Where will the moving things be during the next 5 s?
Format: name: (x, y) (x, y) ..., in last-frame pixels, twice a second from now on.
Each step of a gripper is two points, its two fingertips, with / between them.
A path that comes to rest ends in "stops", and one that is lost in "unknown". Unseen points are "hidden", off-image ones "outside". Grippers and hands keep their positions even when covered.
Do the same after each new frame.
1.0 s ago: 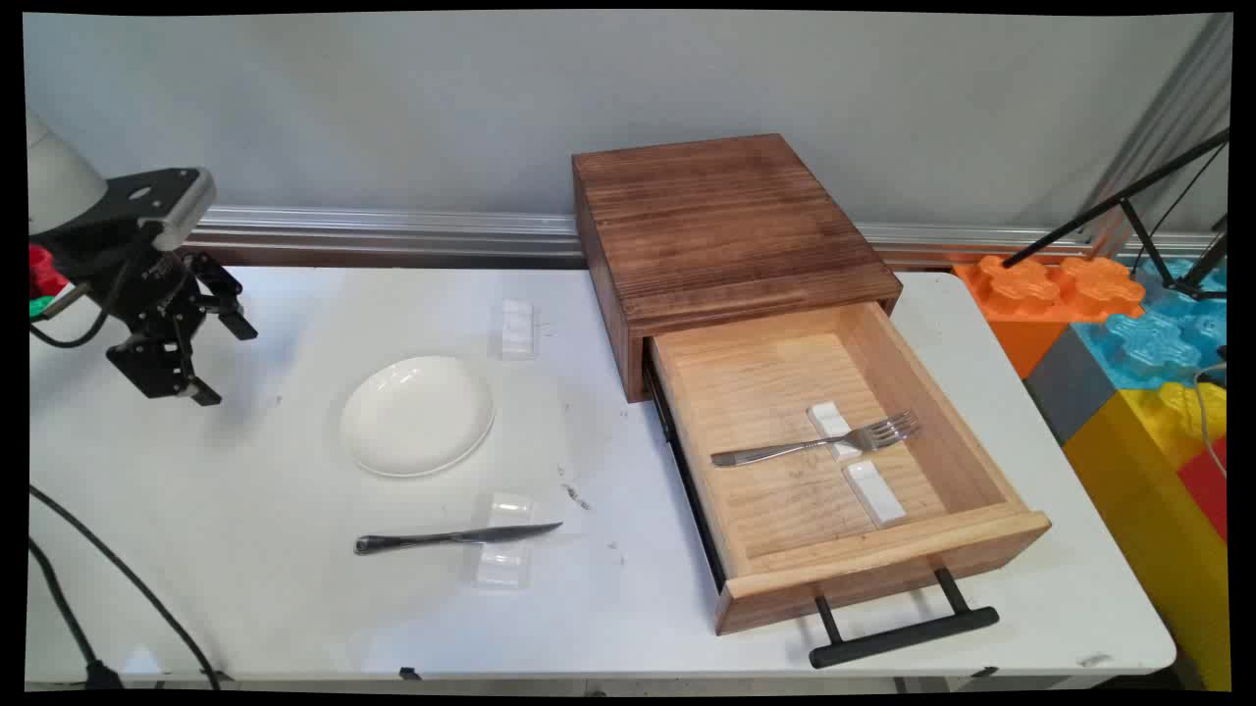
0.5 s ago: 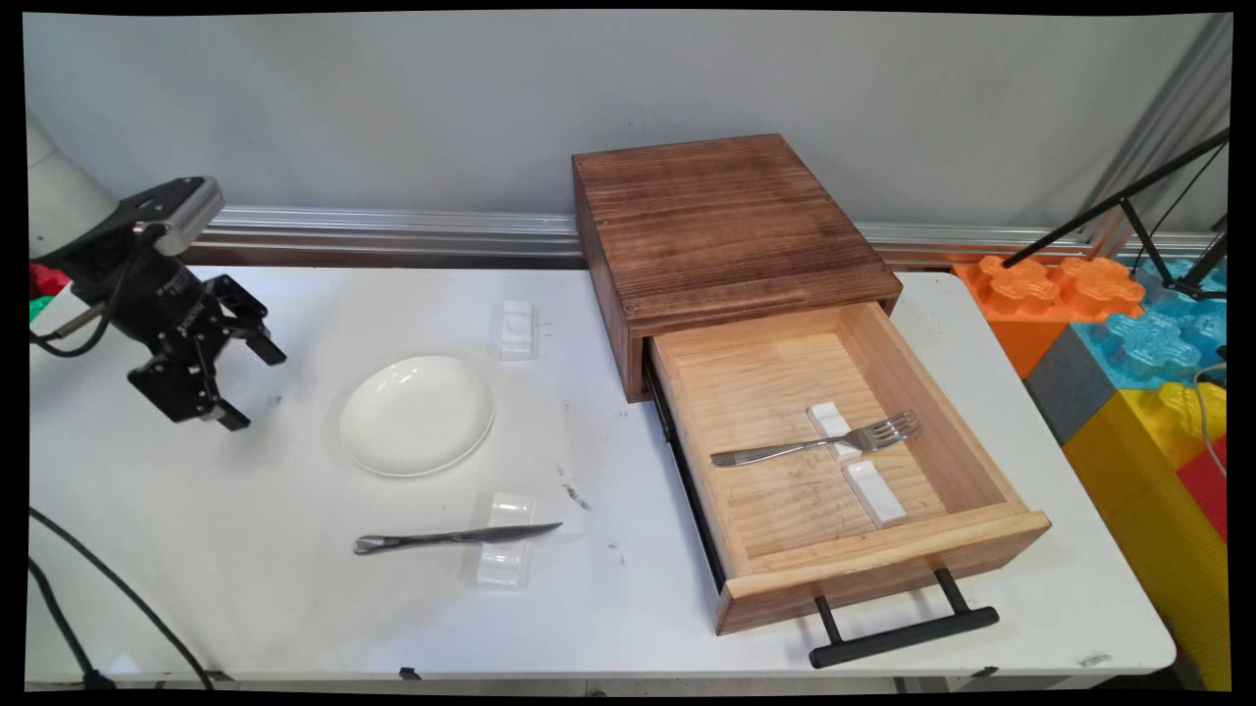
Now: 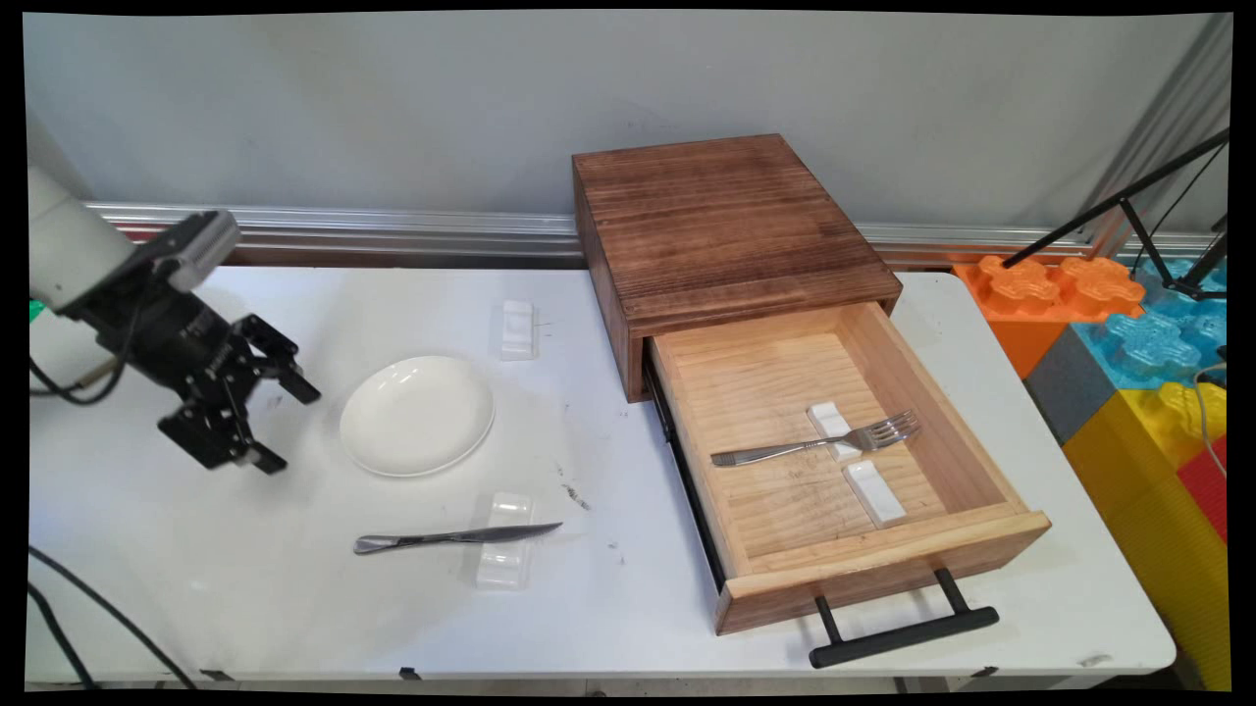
metal table knife: (457, 535) (457, 535) (457, 535) (457, 535) (457, 535) (457, 535) (457, 535) (457, 534) (455, 524) (449, 502) (462, 473)
black two-finger gripper: (312, 396)/(277, 467) (354, 437)/(325, 515) (402, 460)/(377, 538) (434, 476)/(413, 556) (449, 487)/(430, 567) (456, 492)/(437, 572) (461, 500)/(448, 568) (464, 517)/(458, 554) (463, 521)/(461, 535) (459, 499)/(455, 515) (470, 471)/(467, 488)

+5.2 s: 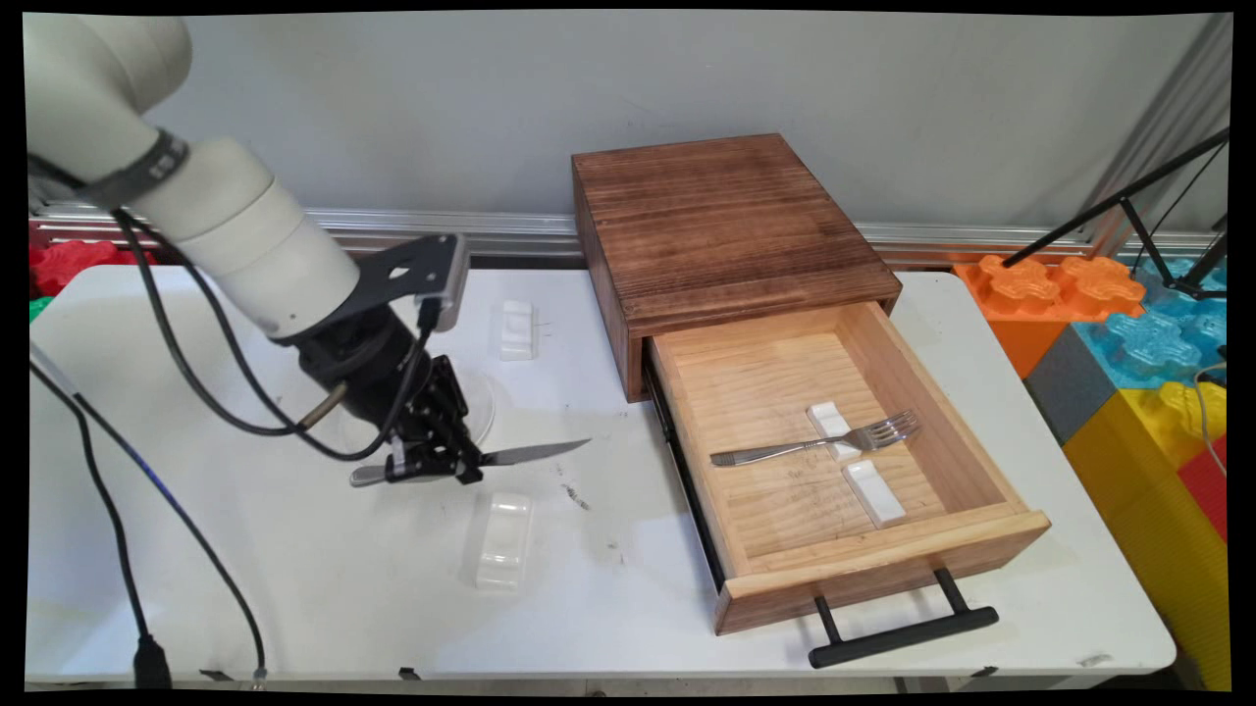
metal table knife: (471, 461) (545, 443) (618, 426) (695, 430) (771, 435) (836, 441) (850, 452) (848, 465) (843, 479) (841, 487) (840, 494)
black two-finger gripper: (477, 459)/(475, 477) (547, 441)/(548, 460) (616, 424)/(622, 443) (693, 428)/(699, 447) (769, 432)/(776, 452) (835, 438)/(843, 458) (851, 453)/(859, 472) (846, 467)/(854, 487) (839, 481)/(847, 500) (838, 489)/(846, 508) (838, 496)/(846, 516)

